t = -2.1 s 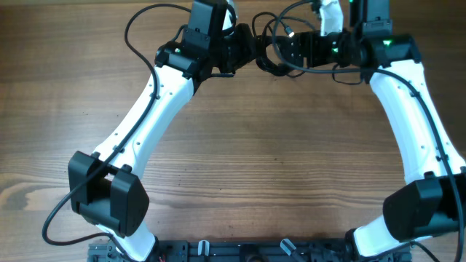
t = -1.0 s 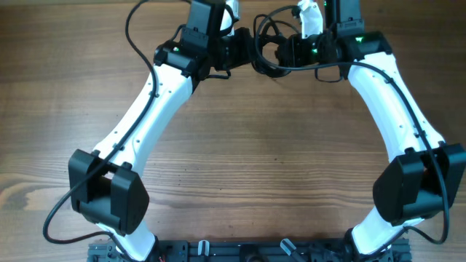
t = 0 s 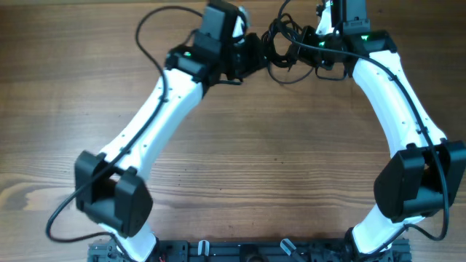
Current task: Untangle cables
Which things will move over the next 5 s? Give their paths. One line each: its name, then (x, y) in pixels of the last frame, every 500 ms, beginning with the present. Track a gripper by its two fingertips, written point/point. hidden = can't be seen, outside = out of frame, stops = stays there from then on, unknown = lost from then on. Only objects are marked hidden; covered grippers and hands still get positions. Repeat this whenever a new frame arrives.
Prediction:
tangled black cable bundle: (284, 48) (285, 49) (283, 50) (281, 51) (279, 55) (277, 60) (274, 56) (270, 46) (266, 37) (263, 36) (261, 57)
robot's left gripper: (266, 59)/(273, 56) (269, 58)/(278, 52) (269, 58)/(280, 50) (263, 62)/(273, 55) (255, 60)/(267, 52) (253, 60)/(264, 52) (257, 57)/(259, 56) (253, 48)/(254, 47) (258, 27)/(259, 26) (254, 32)/(255, 31) (247, 63)/(248, 63)
robot's right gripper: (291, 49)/(293, 50) (292, 51)/(294, 52) (289, 52)/(291, 54) (282, 54)/(284, 55) (275, 58)/(277, 59) (269, 60)/(271, 61) (275, 59)/(277, 59) (273, 56)/(275, 57) (271, 40)/(272, 40) (265, 31)/(267, 32) (268, 54)/(269, 55)

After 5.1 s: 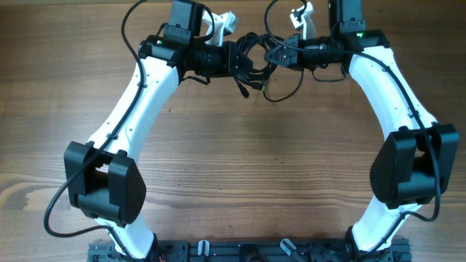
tangled black cable bundle: (261, 62) (296, 68) (289, 66) (285, 60) (282, 58) (285, 60) (283, 60) (282, 63) (283, 62) (283, 49) (278, 28)
robot's left gripper: (247, 65)/(249, 65) (230, 62)/(242, 61) (252, 67)/(265, 67) (251, 62)/(263, 62) (251, 56)/(264, 56) (250, 44)/(264, 44) (256, 45)/(262, 45) (254, 58)/(255, 58) (234, 71)/(248, 66) (250, 71)/(263, 67) (251, 50)/(268, 49)
robot's right gripper: (269, 59)/(270, 59) (303, 66)/(305, 67) (295, 64)/(296, 66) (292, 59)/(293, 61) (289, 58)/(290, 59) (288, 66)/(288, 67) (287, 65)/(287, 66) (288, 61)/(289, 62) (301, 57)/(302, 58) (290, 46)/(291, 47) (288, 26)/(288, 27)

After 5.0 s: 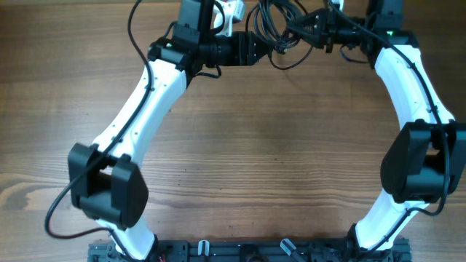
tangled black cable bundle: (278, 28) (282, 20) (276, 21) (271, 21) (262, 32) (248, 50) (246, 59) (252, 62) (255, 63) (255, 61) (255, 59)
robot's left gripper: (251, 50)/(268, 49) (245, 41)/(266, 46) (248, 32)/(271, 38) (240, 21)/(267, 24) (244, 19)/(245, 19) (236, 47)/(236, 47) (227, 63)/(227, 63) (245, 59)/(245, 59) (250, 59)/(250, 59) (246, 60)/(247, 59) (247, 63)/(248, 62)
robot's right gripper: (288, 26)/(288, 27) (293, 17)/(292, 19) (289, 17)/(289, 19) (282, 19)/(282, 21) (267, 25)/(267, 27) (283, 23)/(282, 36) (282, 41)/(289, 50) (261, 54)/(268, 51) (255, 55)/(257, 49) (235, 54)/(241, 50) (258, 44)/(259, 45)

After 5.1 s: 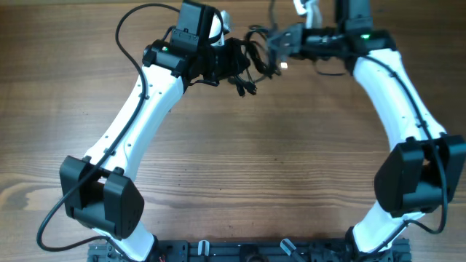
tangled black cable bundle: (255, 58) (238, 67) (221, 77) (234, 78) (244, 78) (253, 80) (253, 88) (254, 97) (254, 103) stops
robot's left gripper: (248, 63)/(248, 63) (247, 73)/(247, 73) (211, 71)/(212, 71) (218, 69)/(218, 69) (221, 63)/(221, 63) (262, 76)/(262, 76) (263, 96)/(272, 92) (213, 105)/(240, 95) (205, 83)/(234, 75) (230, 83)/(249, 78) (231, 92)/(247, 87)
robot's right gripper: (272, 43)/(273, 43) (302, 46)/(303, 46) (334, 47)/(334, 47) (302, 47)/(309, 51) (270, 54)/(281, 58) (306, 48)/(317, 56) (313, 52)/(325, 61) (314, 52)/(328, 61) (315, 52)/(329, 61) (318, 55)/(333, 63) (318, 55)/(334, 63)

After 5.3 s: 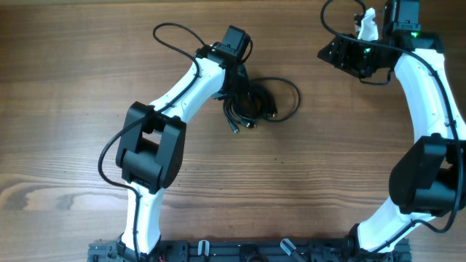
tangled black cable bundle: (254, 103) (254, 103) (255, 99) (259, 95) (275, 57) (276, 58) (277, 59) (278, 59) (277, 55) (274, 50) (266, 52)
robot's left gripper: (230, 92)/(242, 89) (229, 94)/(241, 91) (234, 97)/(235, 97) (242, 87)/(243, 87) (260, 48)/(260, 48) (260, 50)/(260, 50) (260, 49)/(261, 49) (267, 46)/(267, 46) (273, 41)/(273, 41) (263, 48)/(263, 48) (239, 62)/(239, 62)
robot's right gripper: (318, 55)/(334, 63) (317, 55)/(333, 64) (317, 55)/(334, 64) (307, 55)/(322, 61) (278, 56)/(290, 60) (282, 43)/(292, 49) (280, 39)/(290, 46) (270, 44)/(278, 50) (266, 38)/(270, 41) (295, 31)/(296, 31) (315, 42)/(315, 42)

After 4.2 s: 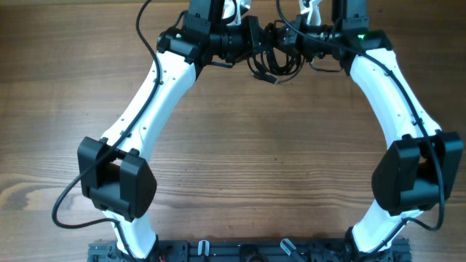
tangled black cable bundle: (278, 54) (272, 48) (263, 55) (267, 55) (271, 55) (260, 58) (246, 62) (236, 65) (249, 64) (261, 62) (272, 61)
robot's left gripper: (274, 42)/(275, 42) (250, 56)/(250, 56) (236, 63)/(236, 63) (237, 62)/(237, 62) (222, 60)/(222, 60) (207, 50)/(207, 50) (202, 49)/(202, 49) (226, 49)/(226, 49) (256, 22)/(256, 22) (259, 21)/(259, 21) (265, 24)/(265, 24)
robot's right gripper: (268, 39)/(268, 39) (313, 32)/(313, 32) (327, 45)/(327, 45) (365, 46)/(366, 46) (392, 51)/(393, 51) (401, 53)/(401, 54) (398, 51)/(402, 55) (355, 45)/(368, 54) (313, 41)/(326, 48) (293, 37)/(304, 44) (275, 39)/(286, 47)

